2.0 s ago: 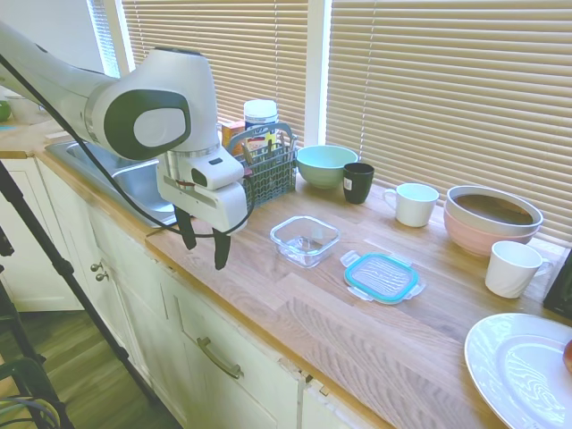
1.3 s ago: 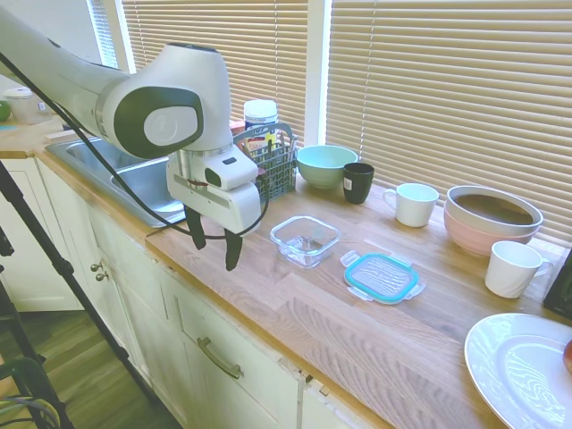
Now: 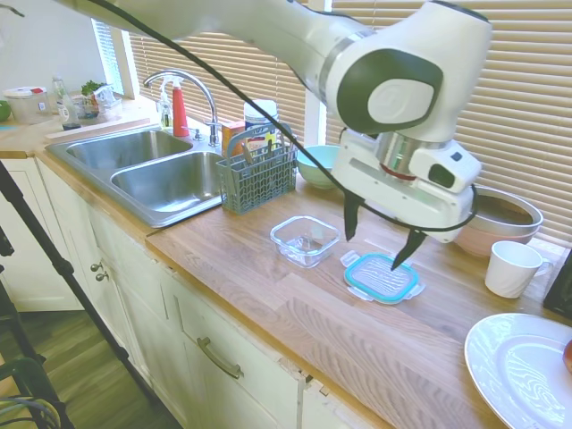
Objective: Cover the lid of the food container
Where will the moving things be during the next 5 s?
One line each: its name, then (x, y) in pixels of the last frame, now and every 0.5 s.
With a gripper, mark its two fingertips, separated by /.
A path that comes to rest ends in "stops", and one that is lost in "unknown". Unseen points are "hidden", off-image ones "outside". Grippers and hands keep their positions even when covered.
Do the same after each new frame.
clear lid with teal rim: (382, 277) (382, 277) (382, 277) (382, 277) (382, 277) (380, 276) (377, 275) (373, 274) (369, 273) (367, 266) (366, 257)
gripper: (396, 263)/(356, 237) (429, 281)/(389, 254) (436, 286)/(398, 261) (428, 296)/(392, 270) (421, 294)/(387, 267) (417, 293)/(383, 265) (413, 292)/(384, 268) (406, 289)/(391, 275) (400, 283)/(397, 280) (398, 279)/(398, 279) (402, 254)/(402, 254)

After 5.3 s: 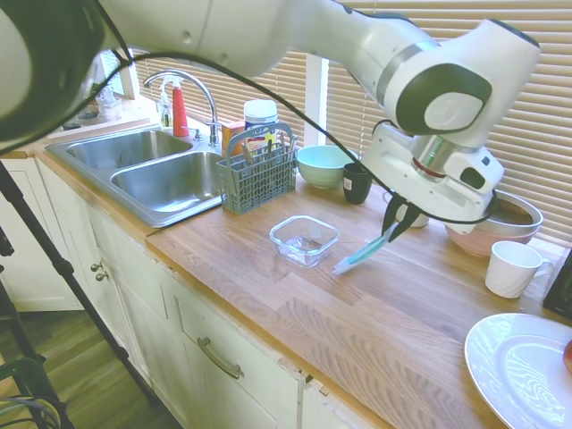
clear lid with teal rim: (365, 251) (346, 238) (329, 226) (326, 222) (321, 219) (316, 220) (318, 229) (322, 232) (327, 235) (334, 239) (343, 245)
clear glass food container: (305, 241) (305, 241) (305, 241) (305, 241) (305, 241) (307, 242) (314, 244) (319, 246) (324, 247) (332, 250) (341, 255)
gripper: (388, 232)/(388, 232) (352, 209)/(352, 209) (333, 193)/(333, 193) (329, 184)/(329, 184) (320, 183)/(320, 183) (296, 186)/(296, 186) (293, 201)/(293, 201) (288, 210)/(288, 210) (297, 210)/(297, 210) (309, 219)/(309, 219) (316, 224)/(316, 224)

